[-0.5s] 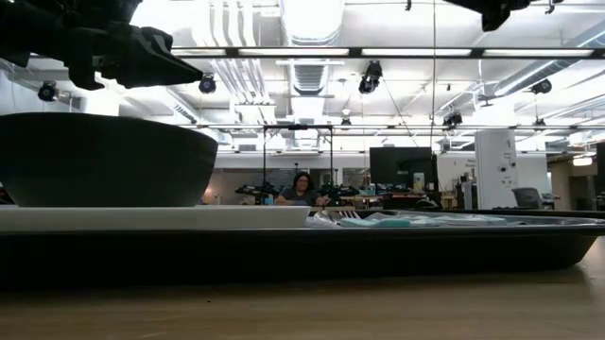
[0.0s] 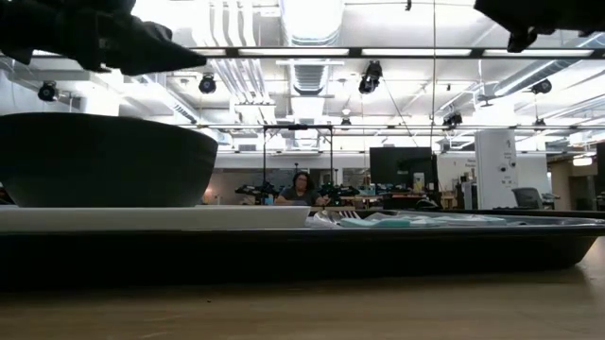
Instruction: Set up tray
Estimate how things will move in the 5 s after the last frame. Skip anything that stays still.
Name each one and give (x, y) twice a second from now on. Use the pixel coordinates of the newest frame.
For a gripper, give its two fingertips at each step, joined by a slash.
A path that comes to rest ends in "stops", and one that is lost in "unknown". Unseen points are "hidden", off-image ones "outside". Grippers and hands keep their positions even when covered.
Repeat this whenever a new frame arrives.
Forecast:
robot's left gripper: (208, 60)/(207, 61) (181, 21)/(180, 20) (138, 18)/(136, 17) (145, 42)/(144, 41) (155, 108)/(153, 108) (156, 143)/(154, 144) (154, 162)/(152, 163) stops
robot's right gripper: (471, 2)/(469, 6) outside/(486, 3) (486, 21)/(482, 24) (479, 68)/(475, 68) (478, 88)/(474, 85) stops

